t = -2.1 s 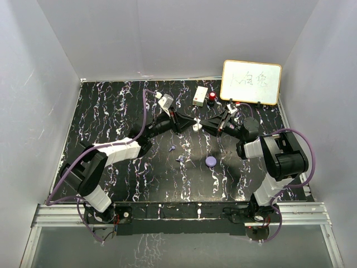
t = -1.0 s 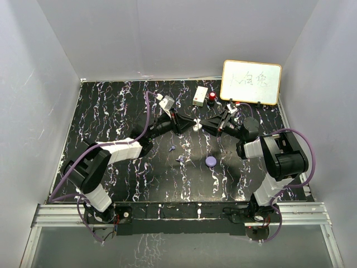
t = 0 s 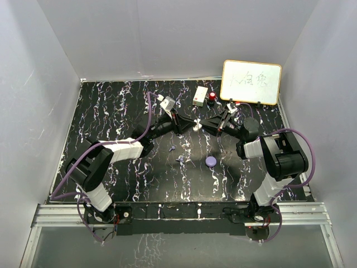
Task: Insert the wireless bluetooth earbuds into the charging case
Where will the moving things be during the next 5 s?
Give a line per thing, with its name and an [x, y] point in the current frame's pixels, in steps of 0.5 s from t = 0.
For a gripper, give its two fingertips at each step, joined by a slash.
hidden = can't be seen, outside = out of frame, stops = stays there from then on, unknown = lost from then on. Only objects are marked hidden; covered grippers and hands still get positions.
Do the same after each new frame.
robot's left gripper: [195, 122]/[197, 123] [195, 121]/[197, 123] [192, 118]/[196, 121] [172, 111]/[183, 117] [151, 146]/[169, 147] [138, 162]/[156, 159] [136, 166]/[153, 164] [138, 165]/[151, 164] [141, 165]/[150, 164] [142, 166]/[149, 165] [145, 164]/[149, 164]

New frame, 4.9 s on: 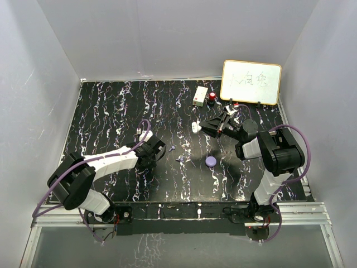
robot's left gripper: [144, 164]/[149, 164] [145, 164]/[149, 164] [147, 163]/[149, 163] [151, 156]/[153, 156] [160, 147]/[162, 148] [159, 148]/[161, 149] [155, 149]/[160, 152] [155, 145]/[164, 149] [155, 150]/[163, 152] [155, 151]/[161, 151] [155, 150]/[160, 150]

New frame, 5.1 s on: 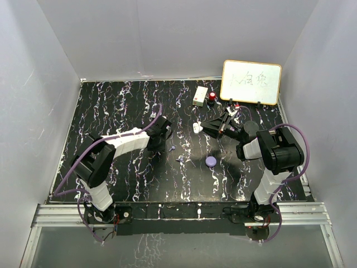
white earbud: [158, 154] [159, 153] [160, 153] [161, 154] [161, 154] [161, 154] [161, 154] [164, 149] [171, 137] [179, 125] [184, 121]
robot's left gripper: [155, 150]/[160, 150] [158, 150]/[162, 150] [160, 150]/[164, 151] [162, 150]/[166, 151] [161, 150]/[166, 151] [159, 151]/[164, 151] [160, 151]/[163, 151] [159, 150]/[162, 151] [166, 125]/[169, 126] [178, 124]/[180, 125] [189, 120]/[191, 122]

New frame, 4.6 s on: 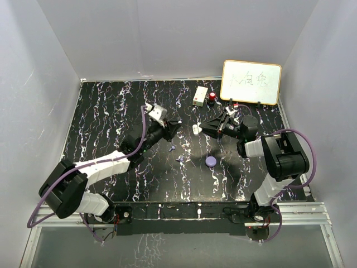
white earbud: [180, 122] [186, 121] [191, 120] [192, 121] [194, 121] stops
robot's left gripper: [180, 122]/[182, 123] [191, 121]/[192, 122] [192, 119]/[194, 122] [194, 123]/[195, 125] [195, 122]/[196, 124] stops

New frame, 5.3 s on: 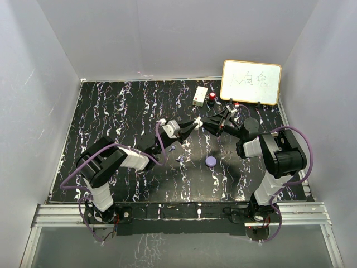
robot's left gripper: [196, 120]/[198, 123] [196, 120]/[198, 123] [196, 120]/[198, 123] [196, 120]/[197, 122] [195, 121]/[197, 123] [193, 118]/[198, 125] [177, 110]/[189, 122] [167, 119]/[184, 129] [180, 128]/[196, 140] [183, 117]/[200, 130] [185, 113]/[203, 125]

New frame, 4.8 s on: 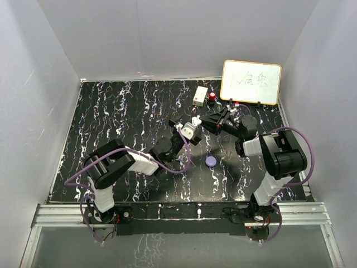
white charging case: [196, 121] [196, 121] [196, 122] [196, 122] [196, 131] [196, 123] [199, 124] stops
robot's left gripper: [184, 114]/[202, 126] [182, 111]/[200, 123] [173, 113]/[191, 123] [145, 119]/[167, 122] [153, 136]/[173, 140] [154, 138]/[174, 142] [156, 140]/[176, 144] [159, 142]/[178, 146] [160, 143]/[179, 148] stops
robot's right gripper: [199, 118]/[198, 121] [200, 118]/[199, 121] [200, 120]/[199, 123] [199, 120]/[199, 122] [199, 129]/[200, 131] [198, 120]/[199, 123] [204, 121]/[211, 129] [206, 142]/[218, 147] [206, 157]/[220, 162] [204, 162]/[218, 166] [200, 160]/[214, 163]

